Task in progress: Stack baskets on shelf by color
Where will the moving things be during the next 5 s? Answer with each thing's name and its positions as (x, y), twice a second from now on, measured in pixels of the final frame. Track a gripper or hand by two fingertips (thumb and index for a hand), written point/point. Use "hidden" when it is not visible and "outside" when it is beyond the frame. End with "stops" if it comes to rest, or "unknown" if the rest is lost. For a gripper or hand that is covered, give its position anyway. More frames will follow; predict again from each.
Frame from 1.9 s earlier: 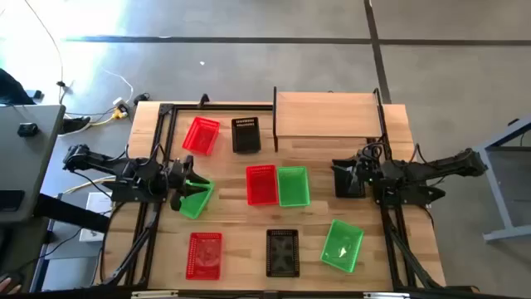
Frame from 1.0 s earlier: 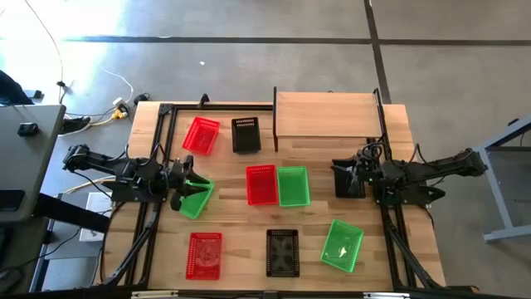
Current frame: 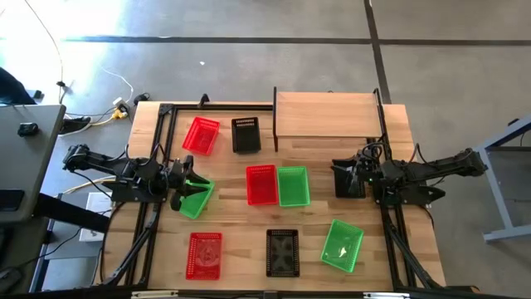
hand on the left: outside outside outside outside (39, 65)/(35, 72) (56, 42)/(51, 49) (66, 36)/(60, 43) (54, 46)/(47, 51) (85, 26)/(79, 30) (120, 8)/(115, 11) outside
robot's right gripper: (330, 166)/(331, 161) (330, 166)/(331, 161) (330, 166)/(331, 161) (330, 166)/(331, 161) (339, 152)/(340, 148) (333, 151)/(334, 145) (308, 179)/(308, 171) (300, 197)/(299, 189) (297, 206)/(297, 199) (298, 211)/(298, 204) (298, 207)/(298, 207)

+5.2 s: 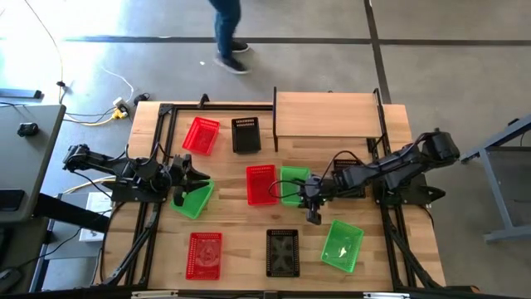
green plastic basket: (295, 186) (298, 187) (307, 166) (331, 138) (353, 121) (362, 115) stops
hand on the left: outside outside (352, 2)/(344, 6) outside (479, 15)/(471, 21) (529, 16)/(525, 21) (493, 17)/(485, 22) (480, 30)/(471, 34) (492, 36)/(483, 40) (499, 39)/(490, 44) outside
robot's right gripper: (298, 207)/(298, 207) (298, 201)/(298, 201) (310, 184)/(310, 184) (335, 158)/(335, 158) (355, 142)/(355, 142) (361, 136)/(361, 136) (363, 134)/(363, 134) (361, 133)/(361, 133) (363, 131)/(363, 131) stops

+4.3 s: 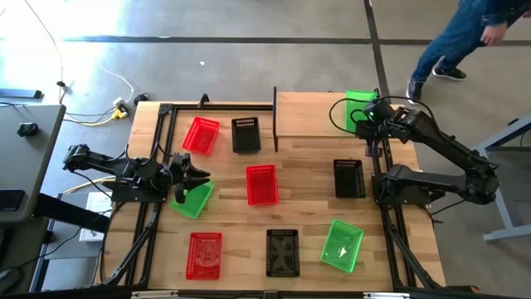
robot's left gripper: (210, 176)/(210, 180) (210, 175)/(210, 179) (210, 172)/(210, 176) (210, 172)/(210, 176) (210, 172)/(210, 176) (208, 162)/(208, 166) (200, 153)/(200, 158) (216, 159)/(216, 167) (244, 176)/(244, 185) (256, 193)/(256, 201) (263, 199)/(263, 207)
robot's right gripper: (363, 131)/(363, 131) (363, 131)/(364, 129) (363, 132)/(364, 127) (363, 128)/(365, 121) (367, 126)/(370, 119) (357, 126)/(361, 121) (349, 126)/(353, 121) (345, 126)/(350, 122) (338, 131)/(342, 127) stops

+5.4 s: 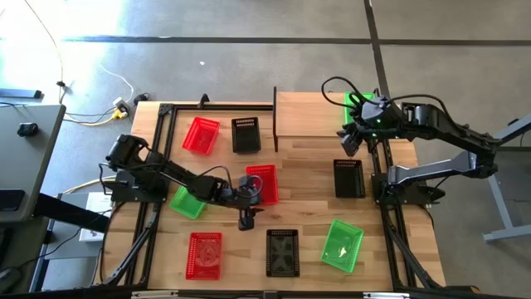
red plastic basket: (262, 184) (261, 185) (264, 188) (262, 165) (267, 127) (272, 88) (280, 99) (289, 109) stops
robot's left gripper: (264, 202)/(264, 210) (261, 204)/(261, 206) (262, 204)/(262, 205) (261, 185)/(261, 185) (266, 147)/(266, 147) (274, 113)/(274, 113) (289, 122)/(289, 122) (292, 131)/(292, 131) (293, 133)/(293, 133) (291, 128)/(291, 128) (291, 127)/(291, 130)

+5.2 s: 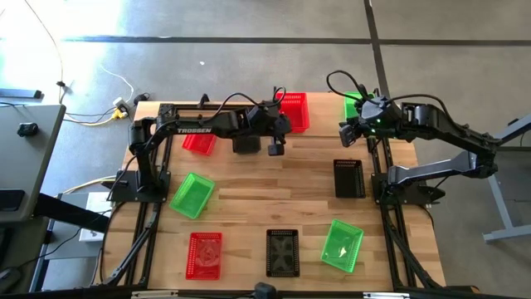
black plastic basket: (349, 179) (349, 179) (349, 179) (349, 179) (349, 179) (349, 179) (349, 179) (348, 181) (340, 184) (325, 168) (325, 125)
robot's left gripper: (290, 125)/(291, 129) (289, 119)/(290, 127) (274, 111)/(277, 120) (258, 110)/(261, 119) (255, 115)/(257, 124) (255, 116)/(256, 125) (255, 116)/(256, 125) (254, 114)/(256, 123) (252, 111)/(254, 120) (242, 114)/(245, 122) (231, 119)/(234, 126)
robot's right gripper: (340, 124)/(345, 121) (337, 134)/(342, 130) (345, 156)/(349, 152) (347, 177)/(351, 171) (347, 186)/(349, 179) (345, 198)/(345, 191) (346, 203)/(346, 196) (348, 202)/(348, 201) (336, 205)/(336, 205) (326, 191)/(326, 191) (327, 145)/(327, 145)

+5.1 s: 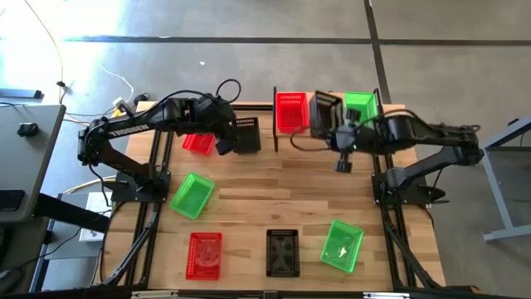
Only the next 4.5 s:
robot's left gripper: (228, 120)/(231, 128) (224, 123)/(228, 131) (224, 124)/(228, 131) (225, 126)/(229, 133) (225, 126)/(229, 133) (220, 127)/(224, 134) (211, 139)/(213, 147) (201, 146)/(202, 154) (200, 146)/(201, 155) (199, 151)/(198, 159)
robot's right gripper: (328, 138)/(328, 138) (329, 127)/(329, 127) (329, 130)/(329, 130) (330, 130)/(330, 130) (328, 130)/(328, 127) (333, 129)/(333, 125) (329, 136)/(330, 133) (327, 139)/(329, 135) stops

